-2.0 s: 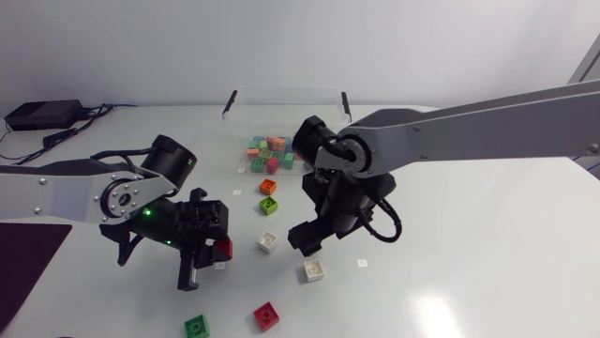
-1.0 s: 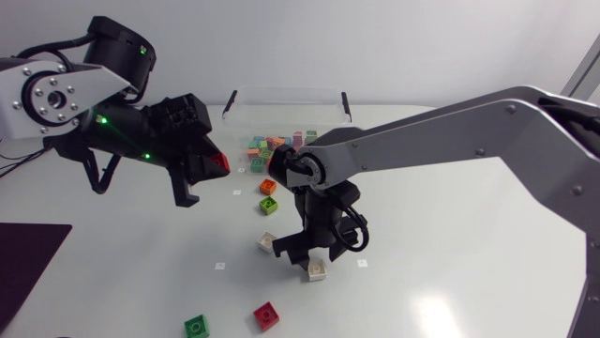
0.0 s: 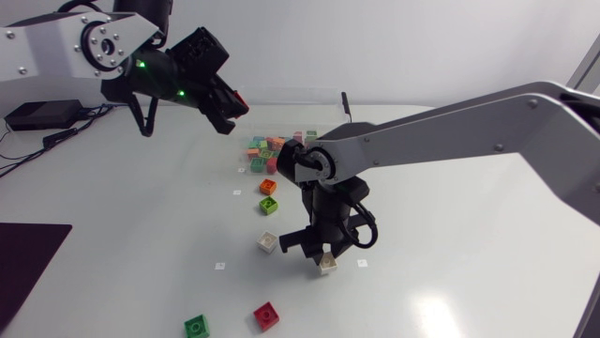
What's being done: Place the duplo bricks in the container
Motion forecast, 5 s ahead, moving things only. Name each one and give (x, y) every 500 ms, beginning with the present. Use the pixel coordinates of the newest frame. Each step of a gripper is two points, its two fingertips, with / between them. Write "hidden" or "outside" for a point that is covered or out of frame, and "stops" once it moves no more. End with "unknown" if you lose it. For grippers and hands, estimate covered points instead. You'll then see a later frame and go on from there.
red duplo brick: (237, 102) (246, 99) (258, 122) (276, 164) (279, 166) (279, 165) (274, 165) (274, 165) (274, 165) hidden hidden
white duplo brick: (326, 264) (327, 215) (323, 164) (313, 121) (304, 104) (297, 100) (313, 146) (311, 149) hidden (311, 149) (311, 149)
green duplo brick: (197, 328) (197, 328) (197, 328) (197, 328) (197, 328) (197, 328) (197, 328) (197, 328) (197, 326) (193, 298) (189, 253)
robot's left gripper: (239, 104)/(247, 115) (254, 99)/(262, 106) (240, 95)/(262, 113) (212, 127)/(229, 160) (201, 215)/(203, 257) (196, 255)/(191, 303) (191, 281)/(182, 333) (190, 300)/outside (198, 312)/outside (194, 306)/(196, 322) (192, 256)/(197, 268)
robot's right gripper: (320, 267)/(334, 262) (322, 226)/(336, 223) (316, 162)/(331, 161) (305, 123)/(318, 122) (298, 106)/(310, 106) (291, 99)/(303, 99) (289, 95)/(317, 93) (297, 110)/(335, 106) (284, 190)/(324, 174) (267, 273)/(303, 245) (260, 315)/(294, 283)

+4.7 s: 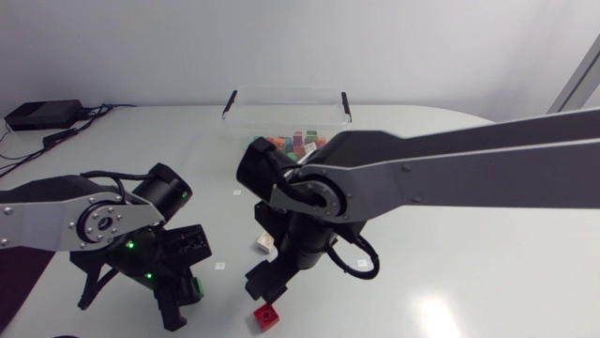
red duplo brick: hidden (274, 165) (274, 165) (274, 165) (274, 165) (274, 165) (277, 166) (286, 169) stops
green duplo brick: (192, 289) (188, 234) (189, 181) (199, 139) (218, 113) (240, 99) (263, 114) (288, 157) (288, 157) (288, 157) (283, 157)
red duplo brick: (266, 316) (266, 316) (267, 316) (269, 315) (288, 277) (313, 205) (316, 144) (312, 121) (309, 103) (303, 98) (300, 151)
robot's left gripper: (193, 290)/(196, 305) (190, 236)/(197, 248) (190, 185)/(199, 193) (197, 142)/(207, 149) (213, 109)/(223, 114) (237, 100)/(247, 104) (248, 99)/(270, 107) (225, 96)/(252, 113) (226, 146)/(246, 171) (231, 170)/(245, 197) (245, 193)/(256, 219)
robot's right gripper: (270, 296)/(304, 266) (255, 323)/(289, 289) (259, 331)/(288, 303) (263, 324)/(279, 308) (282, 293)/(295, 282) (306, 209)/(320, 204) (306, 148)/(320, 146) (307, 124)/(320, 124) (301, 106)/(314, 106) (297, 102)/(309, 101) (292, 102)/(322, 100)

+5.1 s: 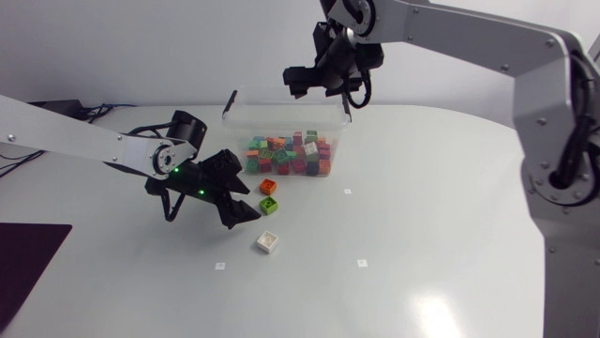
lime green duplo brick: (268, 205) (268, 205) (270, 206) (260, 203) (234, 183) (209, 158) (207, 133) (223, 116) (244, 109) (251, 149) (252, 162)
white duplo brick: (267, 242) (267, 242) (267, 242) (267, 242) (267, 242) hidden (267, 245) (279, 220) (299, 175) (310, 115) (310, 93)
robot's left gripper: (249, 195)/(260, 222) (262, 203)/(274, 228) (270, 201)/(279, 217) (264, 208)/(269, 216) (236, 177)/(242, 186) (208, 155)/(216, 163) (206, 125)/(214, 133) (223, 111)/(231, 117) (246, 103)/(254, 108) (241, 97)/(265, 111) (240, 120)/(265, 143)
robot's right gripper: (294, 100)/(327, 98) (294, 122)/(334, 117) (289, 188)/(325, 173) (286, 226)/(311, 201) (275, 265)/(298, 236) (262, 263)/(283, 237) (263, 252)/(273, 239) (274, 229)/(282, 220) (292, 186)/(301, 179) (303, 120)/(313, 115) (303, 96)/(314, 94)

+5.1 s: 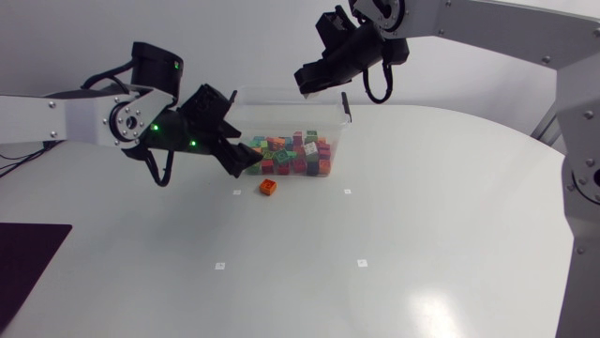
white duplo brick: (309, 90) (302, 85) (298, 123) (293, 160) stops
orange duplo brick: (268, 187) (268, 187) (269, 187) (269, 187) (267, 185) (264, 183) (258, 128) (273, 101) (274, 121) (271, 143) (271, 144)
robot's left gripper: (241, 137)/(264, 162) (247, 170)/(264, 197) (254, 187)/(271, 212) (254, 184)/(277, 202) (259, 188)/(277, 197) (258, 188)/(267, 193) (250, 133)/(261, 138) (265, 99)/(276, 103) (268, 94)/(290, 102) (232, 67)/(268, 80) (148, 49)/(195, 63)
robot's right gripper: (301, 95)/(312, 92) (294, 90)/(305, 88) (293, 99)/(322, 93) (318, 111)/(352, 102) (346, 148)/(382, 133) (383, 184)/(422, 166) (410, 220)/(452, 199) (426, 227)/(471, 205) (437, 226)/(484, 206) (452, 217)/(503, 200) (458, 217)/(511, 204)

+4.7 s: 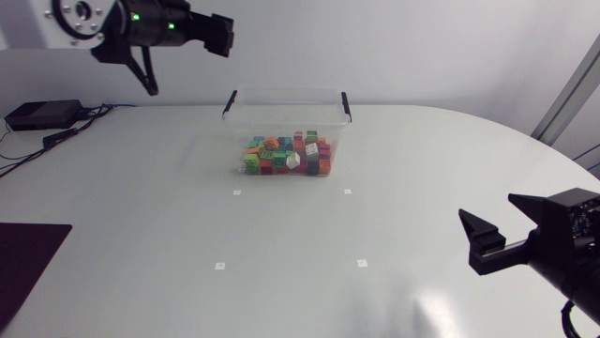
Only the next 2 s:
robot's left gripper: (192, 29)/(236, 43) (123, 54)/(175, 68) (75, 89)/(133, 103) (42, 136)/(106, 150) (57, 179)/(116, 188)
robot's right gripper: (453, 217)/(504, 201) (461, 218)/(515, 205) (471, 217)/(528, 206) (474, 219)/(532, 210) (471, 216)/(527, 210)

